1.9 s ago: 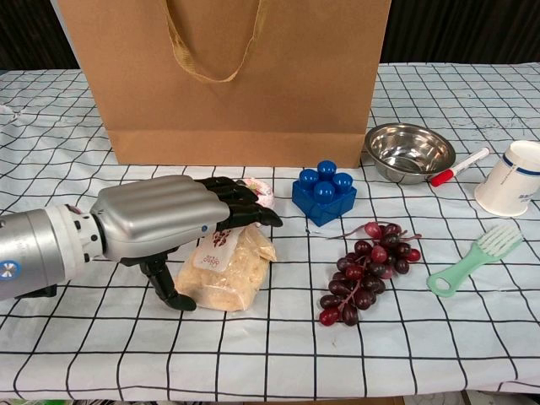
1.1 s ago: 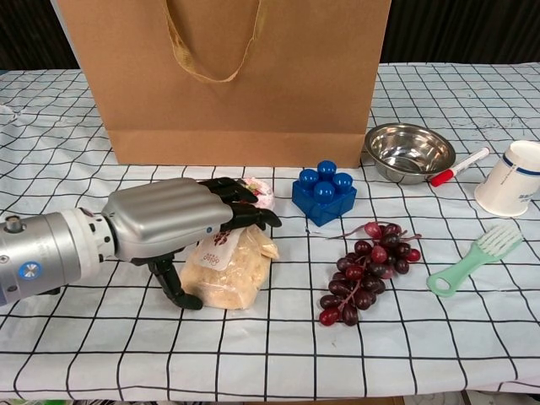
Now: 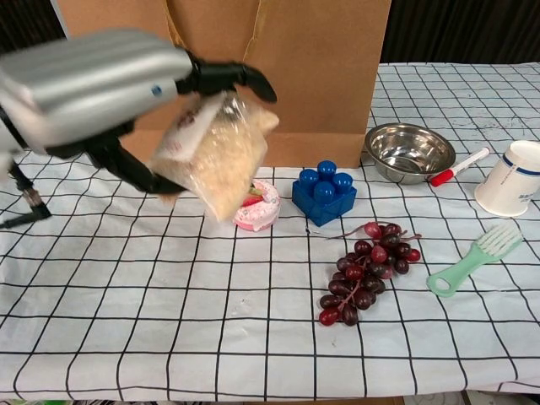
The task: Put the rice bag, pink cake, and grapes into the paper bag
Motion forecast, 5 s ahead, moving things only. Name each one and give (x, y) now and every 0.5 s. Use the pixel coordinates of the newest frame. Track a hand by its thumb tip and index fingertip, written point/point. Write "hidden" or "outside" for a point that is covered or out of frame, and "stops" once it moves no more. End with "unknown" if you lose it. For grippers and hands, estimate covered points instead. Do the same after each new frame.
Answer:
pink strawberry cake: (254, 204) (254, 204) (254, 204) (254, 204) (254, 204) (254, 204) (254, 204) (254, 204) (256, 202) (255, 198) (256, 188)
left robot hand: (183, 188)/(273, 99) outside outside outside outside outside (106, 225)/(170, 120) (182, 226)/(236, 138) (251, 228)/(294, 159) (249, 224)/(289, 164) (250, 213)/(284, 162)

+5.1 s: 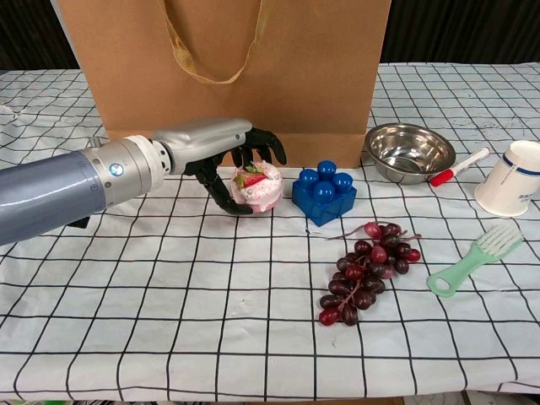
pink strawberry cake: (256, 186) (296, 105) hidden hidden hidden hidden hidden hidden hidden hidden hidden
left robot hand: (251, 211)/(283, 162) (284, 143)/(336, 64) outside outside outside outside outside outside outside outside outside
right robot hand: outside outside outside outside outside outside outside outside (485, 297)/(384, 212) (426, 294)/(339, 223) (403, 298)/(331, 243)

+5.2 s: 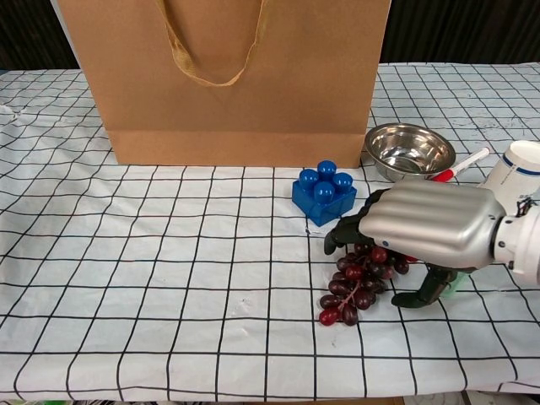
bunch of red grapes: (367, 273) (363, 269) (377, 253) (397, 213) hidden hidden hidden hidden hidden hidden hidden
right robot hand: (394, 300)/(328, 251) (376, 284)/(337, 261) (388, 273)/(350, 251) (408, 235)/(368, 207) outside outside outside outside outside outside outside

